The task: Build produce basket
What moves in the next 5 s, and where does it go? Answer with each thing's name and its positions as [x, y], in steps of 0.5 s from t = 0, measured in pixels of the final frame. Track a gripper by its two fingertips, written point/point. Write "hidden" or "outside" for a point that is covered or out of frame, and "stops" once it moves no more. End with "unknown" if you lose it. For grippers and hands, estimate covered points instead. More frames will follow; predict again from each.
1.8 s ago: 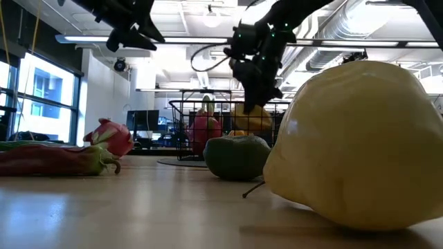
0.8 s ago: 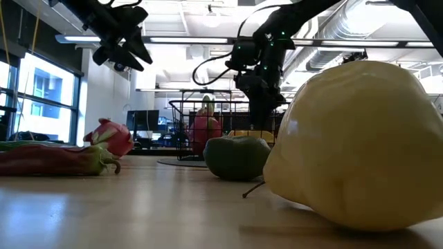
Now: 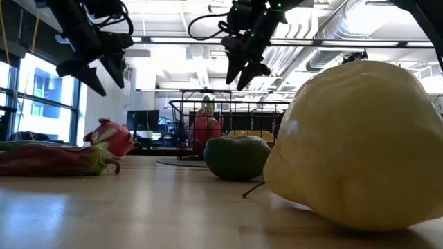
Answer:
pink dragon fruit: [111, 138] [111, 138] [111, 138] [111, 138] [111, 138] [111, 138] [115, 139] [119, 140] [137, 121] [158, 97] [174, 82]
robot's left gripper: [106, 95]/[122, 88] [87, 104]/[106, 96] [81, 120]/[104, 111] [84, 135]/[108, 129] [84, 148]/[109, 146] [84, 156]/[108, 157] [88, 161]/[100, 162] [98, 160]/[98, 160] [122, 137]/[122, 137] [134, 108]/[134, 108] [155, 71]/[155, 71]
robot's right gripper: [228, 83]/[238, 89] [229, 84]/[240, 90] [230, 85]/[240, 90] [230, 85]/[240, 90] [232, 85]/[241, 91] [233, 86]/[241, 91] [232, 86]/[241, 91] [232, 85]/[242, 91] [231, 82]/[242, 89] [234, 70]/[246, 77] [235, 72]/[248, 77]

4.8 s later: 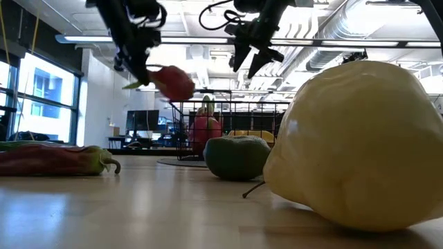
pink dragon fruit: [170, 83] [180, 80] [190, 76] [196, 91] [201, 105] [202, 117] [197, 127] stops
pink dragon fruit: [205, 131] [205, 131] [205, 131] [208, 131] [211, 132] stops
robot's left gripper: [147, 84]/[147, 84] [158, 66]/[158, 66] [168, 76]/[168, 76] [175, 93]/[175, 93] [182, 99]/[182, 99] [188, 95]/[183, 98] [181, 89]/[177, 95] [174, 79]/[170, 85] [167, 61]/[165, 66] [157, 67]/[154, 67] [149, 70]/[148, 68]
robot's right gripper: [235, 71]/[248, 77] [238, 73]/[251, 77] [241, 75]/[254, 78] [241, 75]/[254, 78] [241, 75]/[254, 77] [242, 75]/[253, 77] [244, 75]/[256, 79] [244, 62]/[258, 70] [252, 54]/[266, 63] [266, 34]/[281, 49] [286, 6]/[299, 34]

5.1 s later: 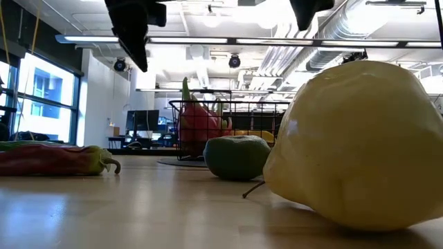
yellow pear: [361, 147] [361, 147] [361, 147] [361, 147] [361, 147] [361, 147] [361, 147] [391, 147] [411, 145] [428, 144] [406, 117]
robot's left gripper: [145, 71]/[145, 69] [131, 68]/[129, 62] [117, 61]/[111, 53] [88, 42]/[75, 30] [77, 32]/[60, 17] [77, 32]/[60, 18] [63, 35]/[47, 23] [65, 35]/[49, 23] [70, 37]/[55, 26] stops
robot's right gripper: outside/[303, 30] outside/[310, 16] outside/[313, 36] [241, 41]/[294, 83] [234, 111]/[294, 139] [236, 122]/[295, 147] [238, 163]/[298, 177] [287, 200]/[334, 199] [316, 199]/[333, 199] [326, 199]/[332, 199] [308, 188]/[309, 188]

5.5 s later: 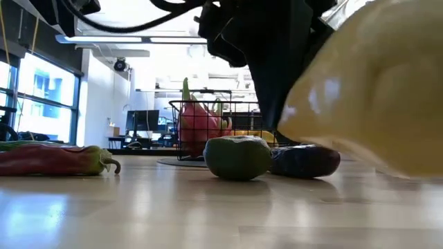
yellow pear: [384, 90] [282, 71] [253, 64] [248, 62] [258, 69] [268, 76] [263, 104] [264, 122] [264, 131] [263, 139] [263, 139]
robot's left gripper: [71, 36]/[54, 26] [74, 36]/[56, 26] [88, 42]/[73, 36] [93, 45]/[80, 39] [111, 49]/[103, 43] [124, 57]/[122, 52] [126, 62]/[126, 58] stops
robot's right gripper: [276, 131]/[276, 131] [221, 96]/[221, 96] [212, 74]/[212, 75] [236, 57]/[237, 57] [253, 55]/[253, 55] [256, 66]/[256, 66] [250, 94]/[250, 94] [252, 111]/[252, 111] [250, 117]/[255, 116] [248, 99]/[256, 97] [249, 81]/[256, 79]

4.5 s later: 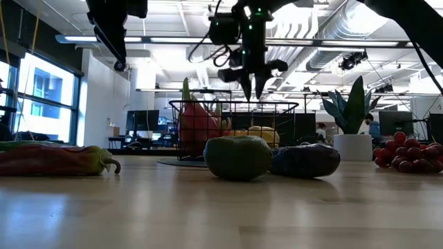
red chili pepper: [53, 160] [53, 160] [53, 160] [53, 160] [53, 160] [53, 160] [53, 160] [56, 160] [76, 149] [136, 113] [197, 62]
robot's left gripper: [124, 63]/[124, 58] [124, 63]/[125, 59] [117, 66]/[121, 60] [109, 59]/[104, 46] [79, 77]/[58, 58] [68, 110]/[39, 96] [68, 154]/[39, 150] [63, 173]/[40, 173] [78, 162]/[71, 161] [142, 124]/[139, 119] [219, 53]/[219, 47]
robot's right gripper: [249, 100]/[256, 98] [248, 82]/[254, 80] [253, 64]/[260, 63] [254, 35]/[262, 37] [249, 11]/[257, 15] outside/[258, 5] outside/[258, 4] outside/[259, 1] outside outside outside

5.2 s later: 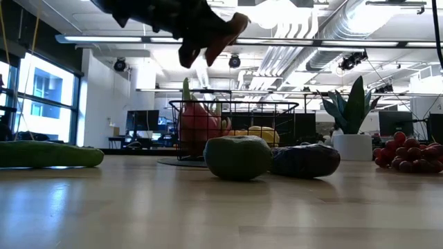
red chili pepper: [226, 38] [230, 42] [239, 65] [236, 80] [233, 88] [232, 97] [234, 119] [234, 133] [234, 137] stops
robot's left gripper: [232, 40]/[233, 33] [235, 43]/[237, 38] [243, 65]/[245, 61] [239, 80]/[242, 77] [236, 90]/[239, 87] [231, 96]/[237, 91] [229, 101]/[237, 94] [228, 101]/[236, 93] [229, 71]/[235, 60] [204, 45]/[208, 34] [179, 37]/[182, 27]
robot's right gripper: outside outside [275, 0]/[280, 4] [279, 25]/[283, 28] [275, 53]/[280, 56] [275, 64]/[280, 66] [275, 64]/[282, 67] [275, 63]/[282, 66] [275, 51]/[282, 57] [276, 48]/[290, 58] [277, 79]/[298, 88]

